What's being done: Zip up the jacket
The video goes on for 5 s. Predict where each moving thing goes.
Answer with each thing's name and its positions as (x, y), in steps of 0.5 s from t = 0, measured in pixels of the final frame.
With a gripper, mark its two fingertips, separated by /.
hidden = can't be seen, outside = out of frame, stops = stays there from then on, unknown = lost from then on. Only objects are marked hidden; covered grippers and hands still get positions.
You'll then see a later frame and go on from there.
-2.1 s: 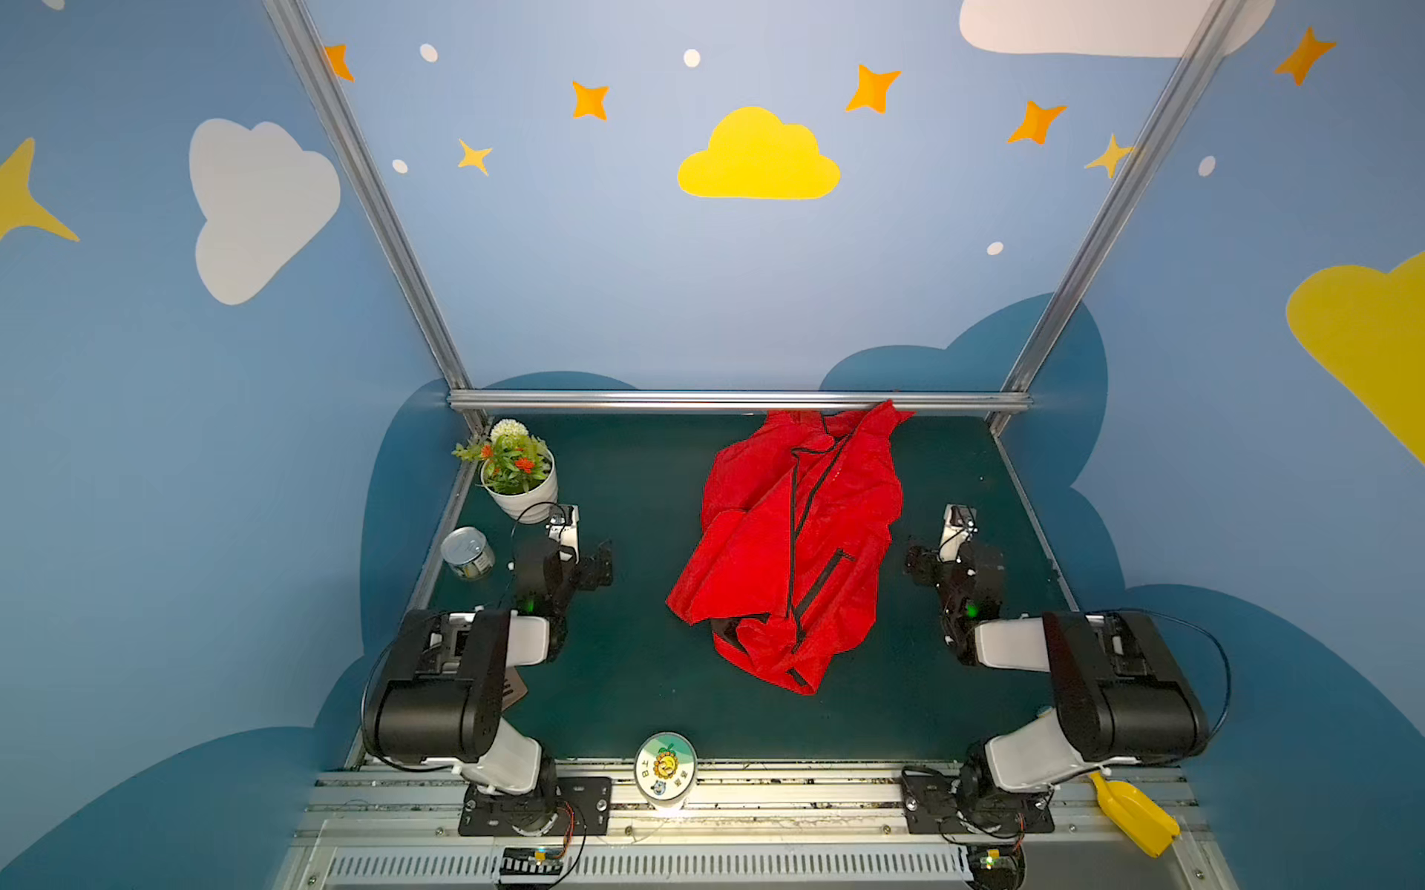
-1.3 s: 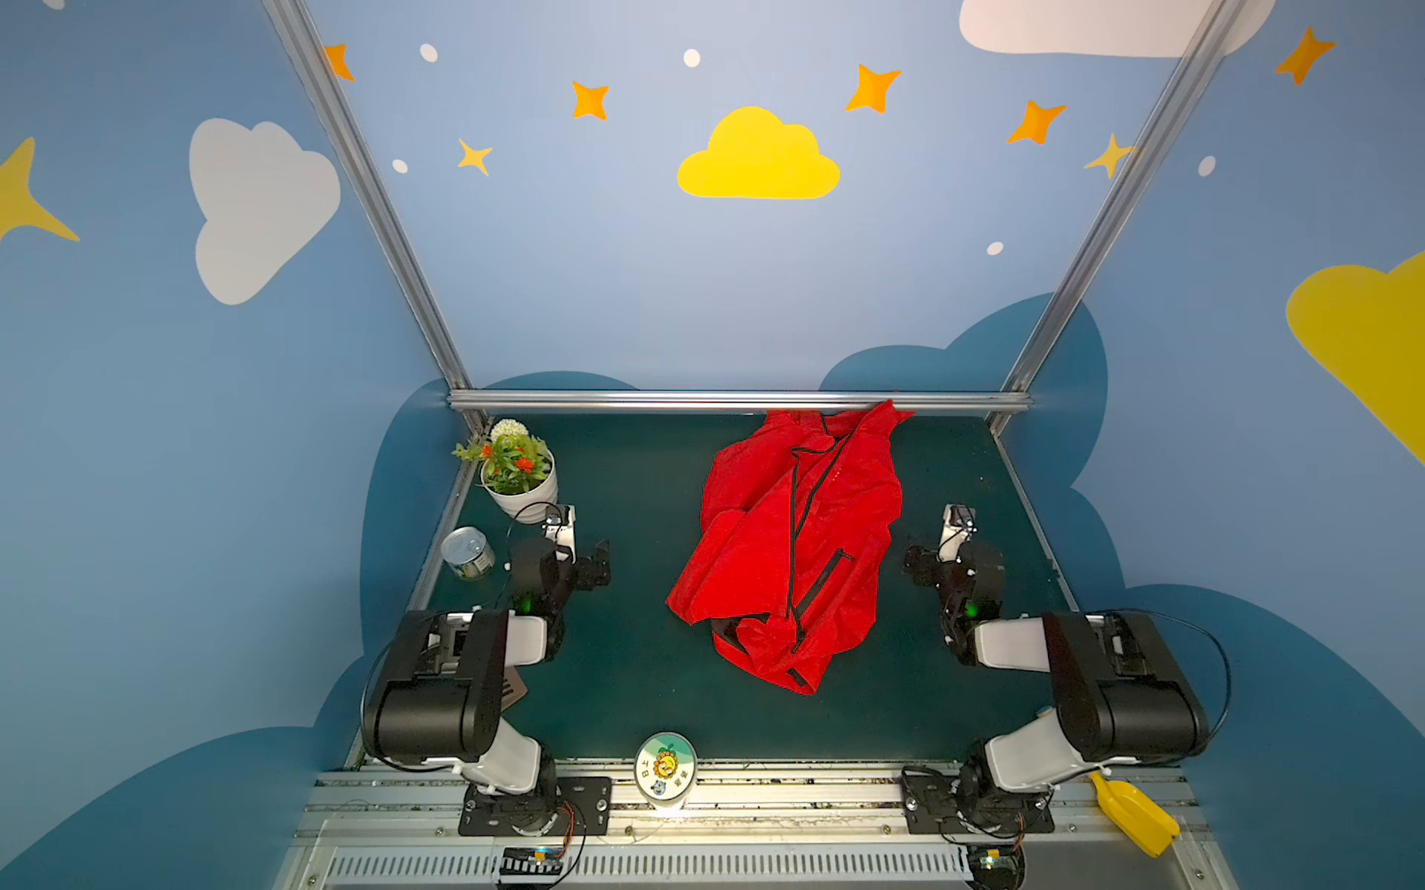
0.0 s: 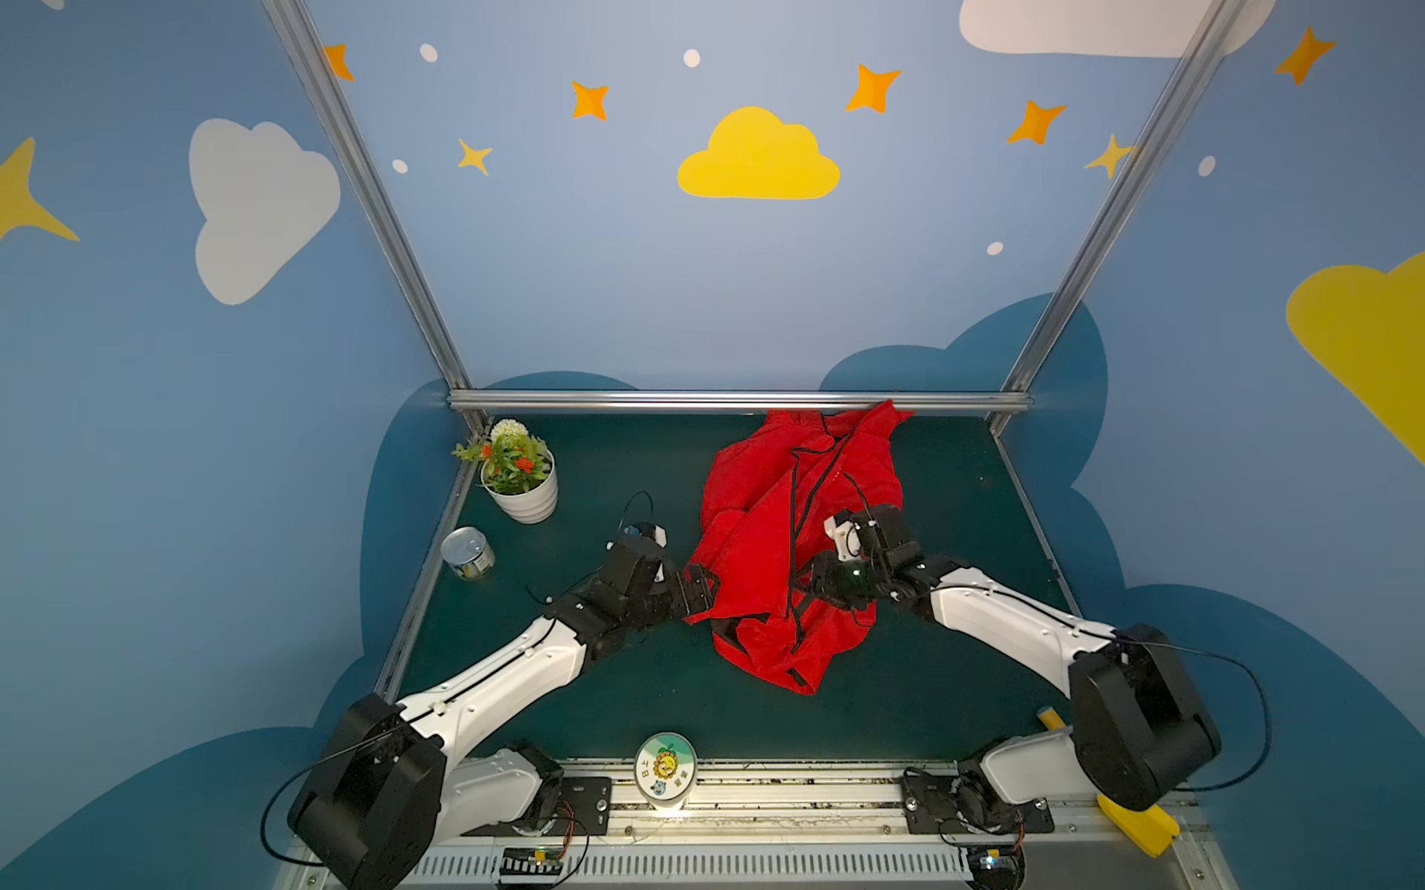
left gripper: (712, 605)/(712, 572) (721, 607)/(726, 576) (768, 607)/(762, 572) (764, 594)/(744, 554) (755, 565)/(736, 534) (736, 531)/(726, 514) (735, 541)/(727, 530) (733, 552)/(726, 543) stops
right gripper: (797, 590)/(804, 565) (786, 587)/(793, 570) (768, 554)/(773, 541) (744, 541)/(748, 527) (730, 538)/(733, 526) (751, 536)/(753, 527) (766, 533)/(768, 524) (759, 532)/(761, 523) (744, 536)/(746, 526) (736, 544)/(739, 533) (735, 552)/(737, 539)

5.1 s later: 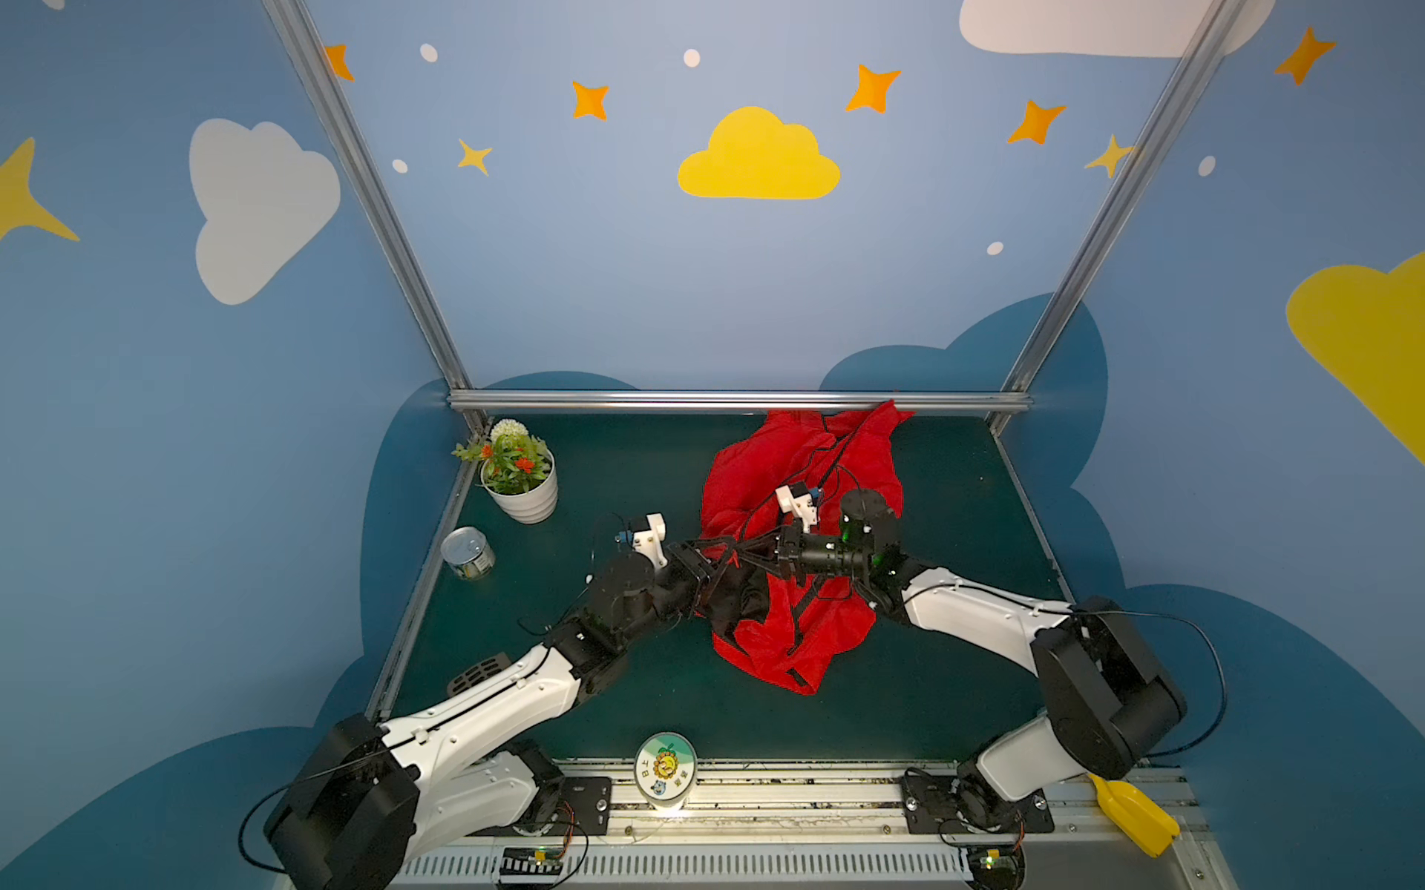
left gripper: (730, 550)/(724, 543) (729, 556)/(724, 547) (727, 563)/(722, 555) (725, 569)/(721, 561) (726, 572)/(723, 563) (729, 571)/(727, 562) (729, 570)/(727, 561) (727, 569)/(725, 560) (725, 568)/(723, 559) (712, 568)/(710, 559) (693, 575)/(691, 566)
right gripper: (735, 554)/(737, 541) (733, 556)/(735, 543) (733, 557)/(734, 543) (753, 568)/(755, 550) (770, 576)/(774, 556) (754, 572)/(758, 553) (743, 571)/(746, 554) (736, 566)/(738, 551) (733, 559)/(734, 547) (746, 563)/(747, 551) (799, 593)/(802, 573)

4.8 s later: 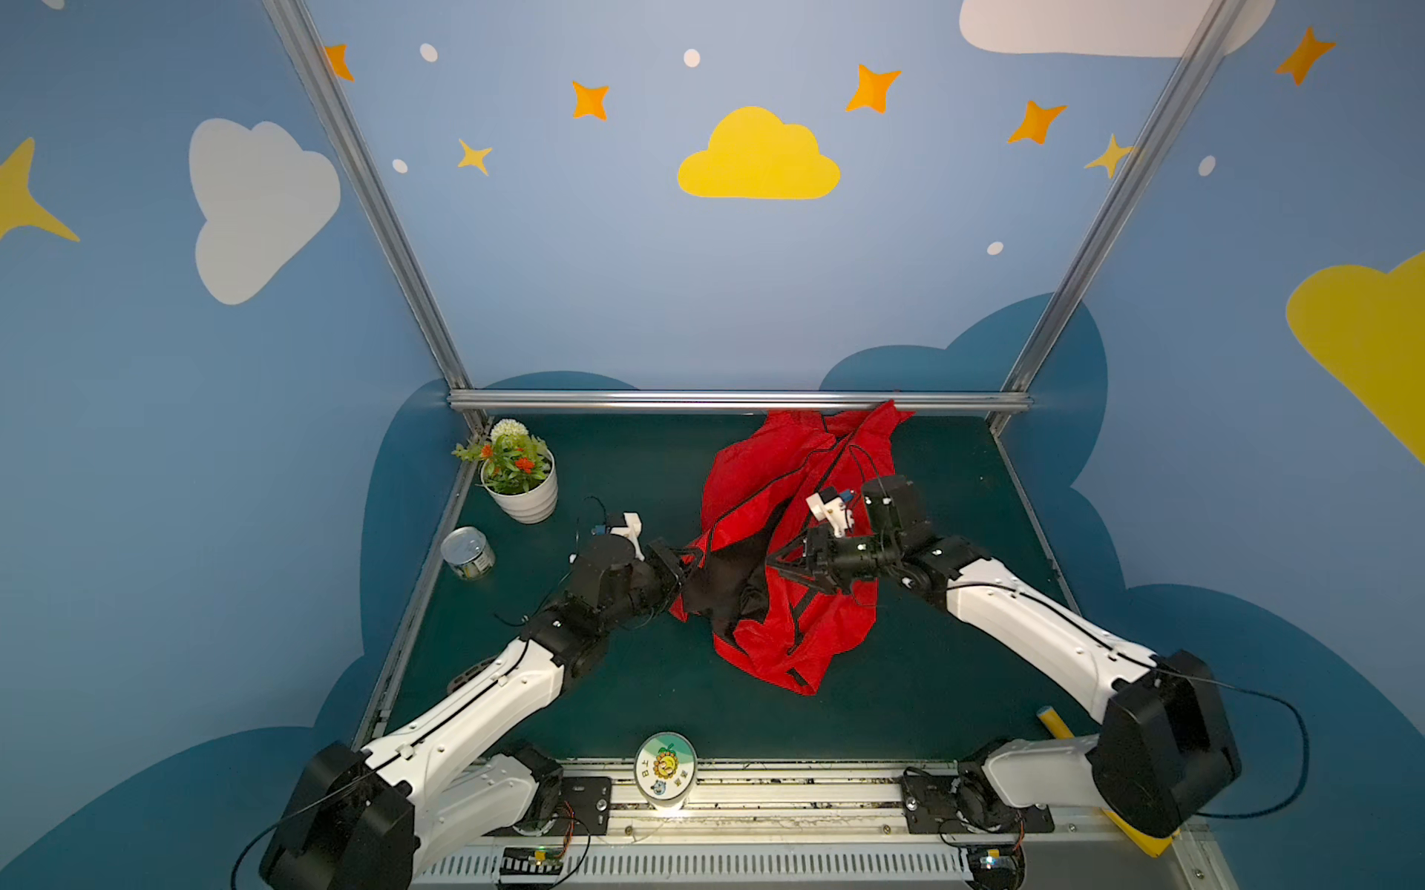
left gripper: (695, 565)/(692, 556) (689, 585)/(687, 576) (679, 590)/(677, 581) (675, 592)/(672, 583) (675, 592)/(672, 583) (674, 592)/(672, 583) (671, 592)/(669, 583) (689, 598)/(687, 589) (704, 621)/(702, 612) stops
right gripper: (766, 567)/(768, 554) (818, 616)/(822, 593) (794, 621)/(794, 603) (785, 616)/(785, 603) (783, 616)/(783, 605) (780, 612)/(780, 603) (799, 600)/(799, 591) (845, 558)/(845, 549) (735, 557)/(735, 548) (718, 565)/(718, 555) (736, 603)/(727, 583)

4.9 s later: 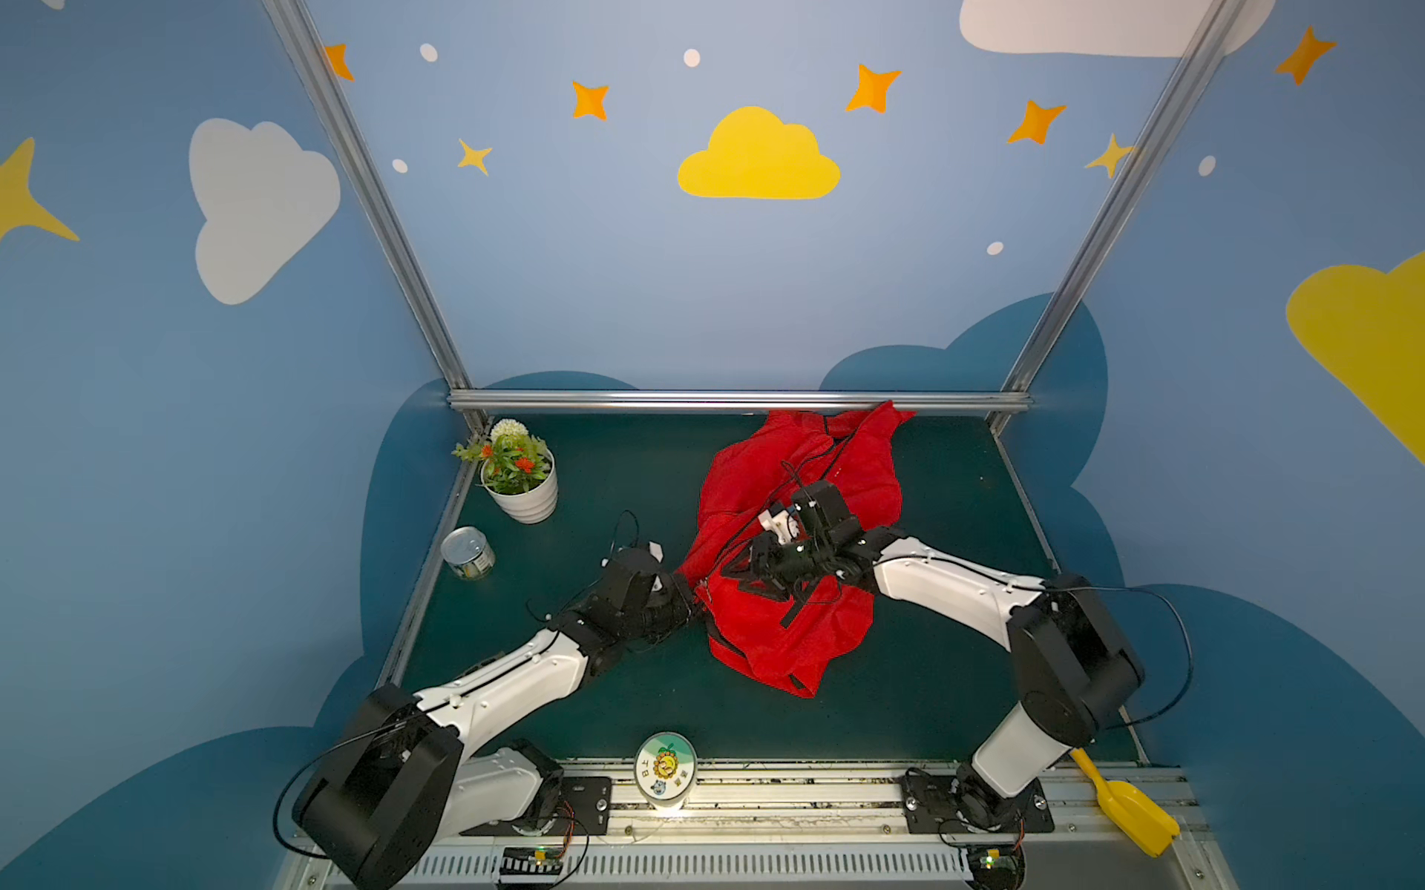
left gripper: (704, 610)/(701, 601) (704, 610)/(701, 601) (700, 606)/(698, 598) (709, 612)/(707, 603) (726, 623)/(724, 614) (753, 643)/(753, 634) (762, 652)/(762, 643) (762, 652)/(762, 643) (759, 652)/(759, 643) (758, 636)/(758, 627) (767, 595)/(765, 586)
right gripper: (721, 578)/(721, 565) (777, 672)/(744, 632) (780, 672)/(758, 645) (817, 667)/(804, 650) (875, 659)/(871, 650) (813, 672)/(799, 652) (797, 676)/(784, 656) (790, 669)/(778, 651) (782, 659)/(773, 645) (786, 628)/(783, 619) (813, 572)/(813, 564)

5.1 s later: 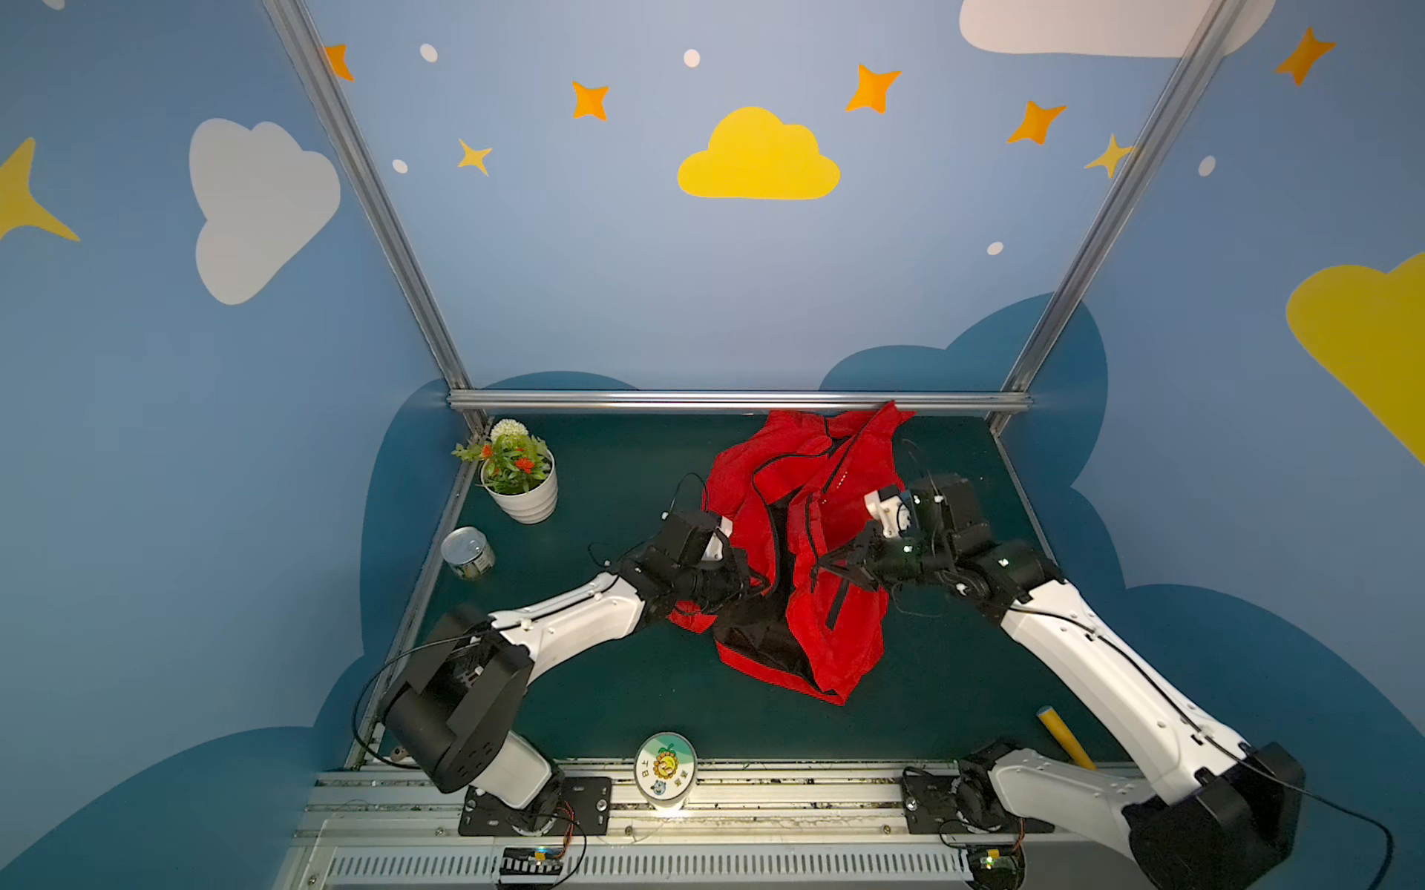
right gripper: (817, 565)/(817, 556) (777, 576)/(777, 567) (781, 574)/(781, 565) (776, 587)/(776, 578) (772, 588)/(772, 579) (766, 590)/(766, 581) (775, 589)/(775, 580) (787, 596)/(787, 588) (787, 597)/(787, 588) (790, 594)/(790, 585) (805, 591)/(805, 582)

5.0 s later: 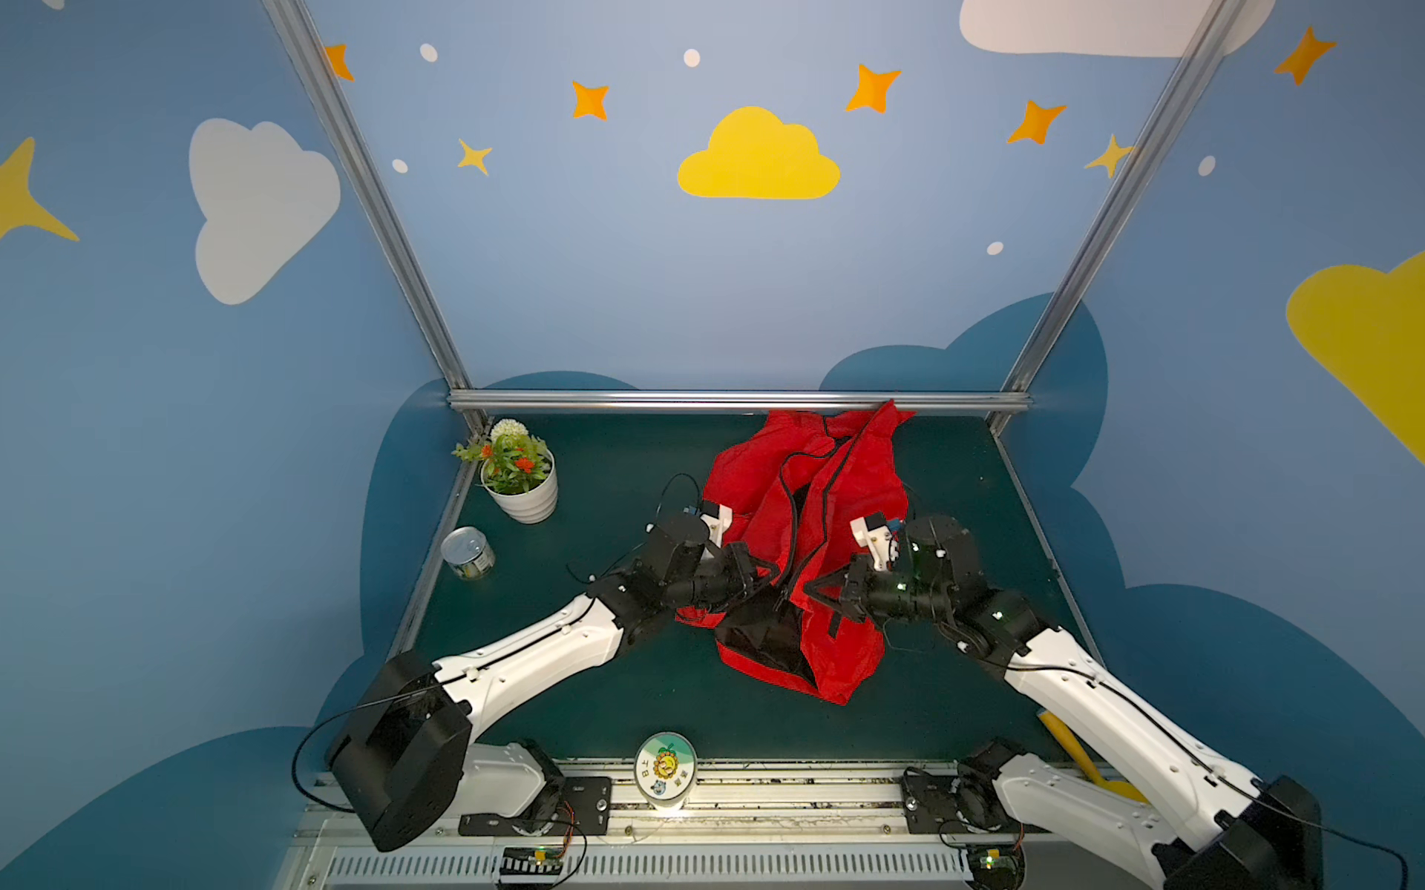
red jacket: (799, 552) (799, 552) (798, 552) (793, 550) (779, 534) (762, 503) (752, 503) stops
left gripper: (770, 576)/(768, 567) (780, 580)/(778, 571) (760, 537)/(756, 528) (745, 495)/(739, 488) (751, 437)/(745, 431) (747, 374)/(740, 367) (762, 360)/(756, 353) (780, 360)/(773, 353) (791, 367)/(784, 360) stops
right gripper: (806, 592)/(806, 583) (794, 577)/(795, 568) (819, 559)/(823, 550) (822, 520)/(827, 513) (818, 472)/(822, 465) (842, 398)/(847, 391) (832, 401)/(837, 394) stops

